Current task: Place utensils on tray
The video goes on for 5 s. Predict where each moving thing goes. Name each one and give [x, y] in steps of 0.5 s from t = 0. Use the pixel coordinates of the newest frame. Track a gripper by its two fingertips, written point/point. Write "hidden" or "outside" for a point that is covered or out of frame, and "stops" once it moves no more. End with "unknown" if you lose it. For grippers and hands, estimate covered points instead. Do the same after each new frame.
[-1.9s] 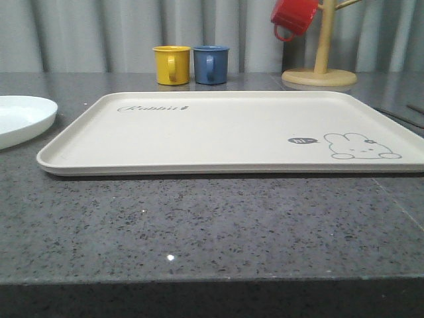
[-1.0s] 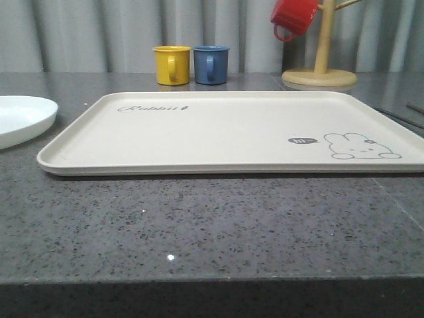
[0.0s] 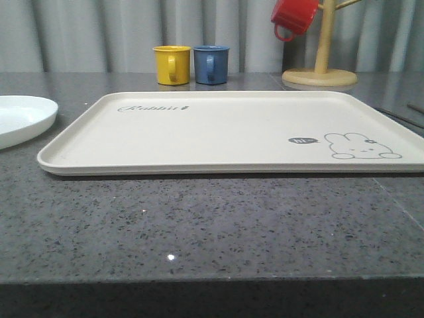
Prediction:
white plate: [20, 121] [20, 121] [20, 121] [20, 121] [20, 121] [20, 121] [20, 121] [36, 56] [160, 82] [164, 121] [164, 124]
left gripper: outside outside outside outside outside [21, 144]/[15, 123] [10, 146]/[6, 132] [57, 56]/[51, 44] [200, 87]/[194, 75] [203, 146]/[195, 132] [233, 67]/[205, 58]

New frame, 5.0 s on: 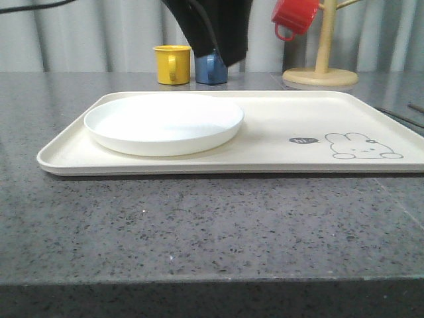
metal fork: [405, 120] [405, 120] [405, 120] [405, 120] [405, 120] [405, 120] [405, 120] [405, 120] [405, 120] [405, 115] [405, 100]
right gripper: outside outside outside outside outside outside outside outside [401, 127]/[423, 127] [405, 125]/[418, 126] [414, 111]/[423, 112]

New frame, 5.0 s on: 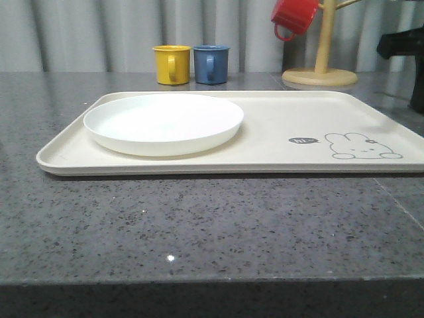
metal fork: [405, 100] [377, 74] [307, 101] [283, 121] [278, 131] stops
pair of metal chopsticks: [417, 109] [417, 109] [417, 109] [417, 109] [417, 109] [417, 109] [417, 109] [417, 109] [417, 109] [420, 104] [415, 61]
right gripper: [414, 111]/[423, 112] [360, 77]/[369, 79] [293, 100]/[302, 101] [271, 120]/[281, 120] [268, 130]/[277, 131] outside outside outside outside outside outside

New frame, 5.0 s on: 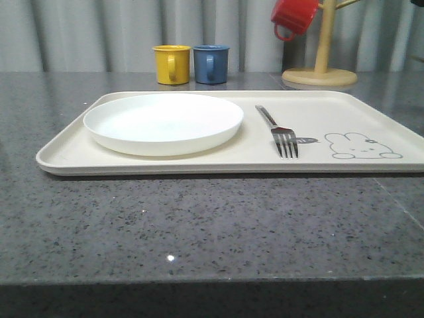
pair of metal chopsticks: [419, 59] [346, 103] [330, 125] [332, 129] stops
right gripper: outside [337, 106]/[350, 107] [323, 128]/[337, 129] [325, 133]/[339, 134] [342, 108]/[365, 107] [356, 88]/[386, 85] outside outside outside outside outside

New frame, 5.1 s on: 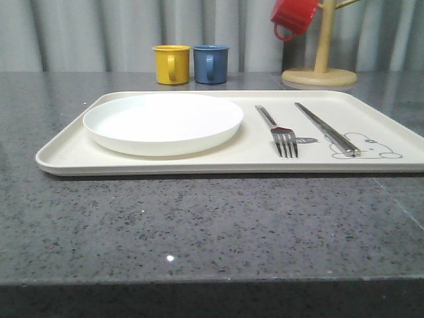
metal spoon: hidden [399, 78] [394, 97] [390, 116] [386, 132] stops
right gripper: outside [390, 81]/[401, 83] [385, 81]/[399, 83] [380, 81]/[398, 83] [376, 81]/[397, 83] outside outside outside outside outside outside

